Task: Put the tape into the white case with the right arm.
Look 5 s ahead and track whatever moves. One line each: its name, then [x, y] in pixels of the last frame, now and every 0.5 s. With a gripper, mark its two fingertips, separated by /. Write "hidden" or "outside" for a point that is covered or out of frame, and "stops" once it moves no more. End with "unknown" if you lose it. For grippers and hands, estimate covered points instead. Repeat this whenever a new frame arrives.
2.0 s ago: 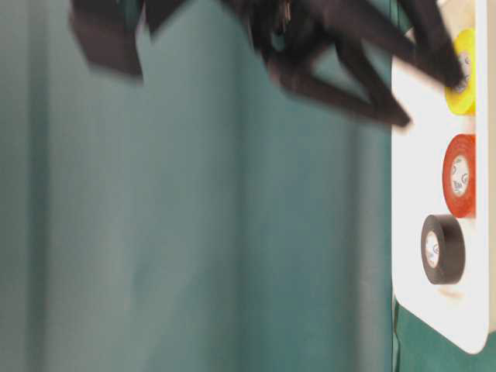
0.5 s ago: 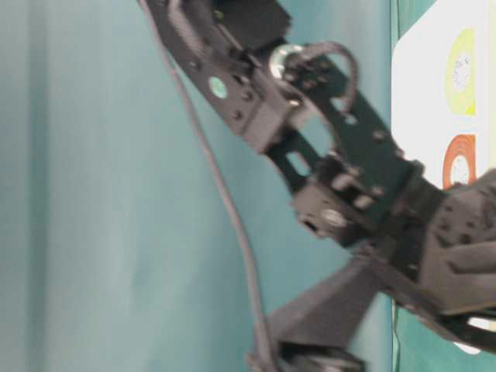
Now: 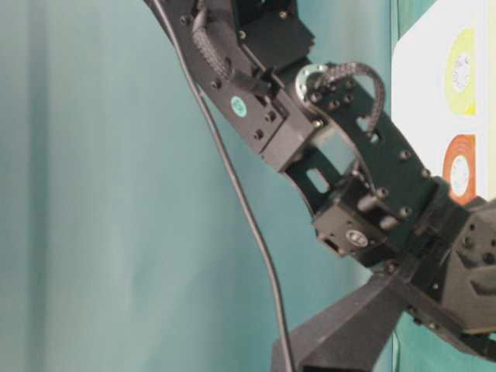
white tape roll: hidden hidden hidden [486, 337] [442, 300] [427, 289] [427, 282] [446, 270] [474, 261] stops
black robot gripper: outside outside outside outside [468, 319]/[438, 311] [453, 309]/[424, 301] [451, 301]/[422, 293] [450, 284]/[418, 278] [439, 261]/[402, 259] [415, 129]/[374, 134] outside

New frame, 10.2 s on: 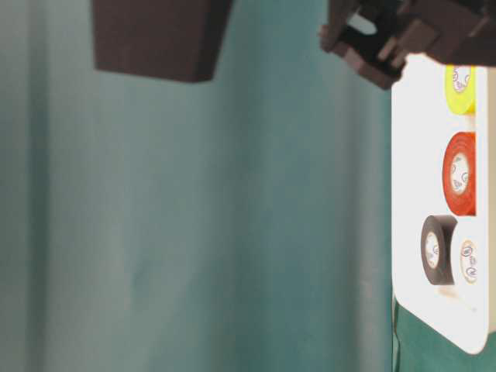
green tape roll: hidden hidden [398, 160] [388, 164] [431, 172] [439, 174] stops
black robot gripper: outside outside [426, 159]/[388, 162] [405, 166]/[372, 166] [412, 165]/[374, 163] [421, 102]/[381, 107] outside outside outside outside outside

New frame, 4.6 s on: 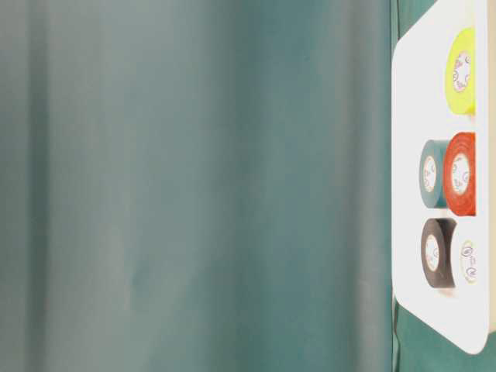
blue tape roll: hidden hidden hidden hidden hidden [493, 5] [480, 14] [432, 49] [398, 77] [398, 86] [442, 84]
black robot gripper: outside outside outside outside outside outside outside [425, 46]/[394, 58] [417, 58]/[390, 68] [408, 73]/[383, 81] [415, 67]/[381, 77]

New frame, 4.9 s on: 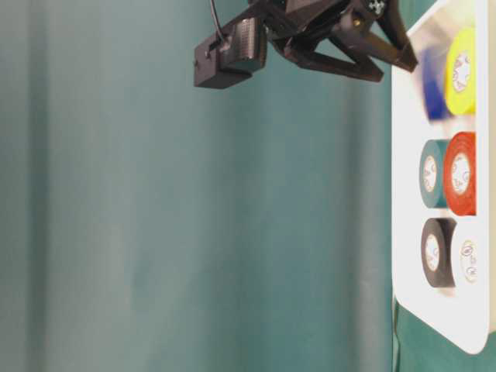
blue tape roll: [443, 83] [441, 93] [440, 102] [439, 108] stops

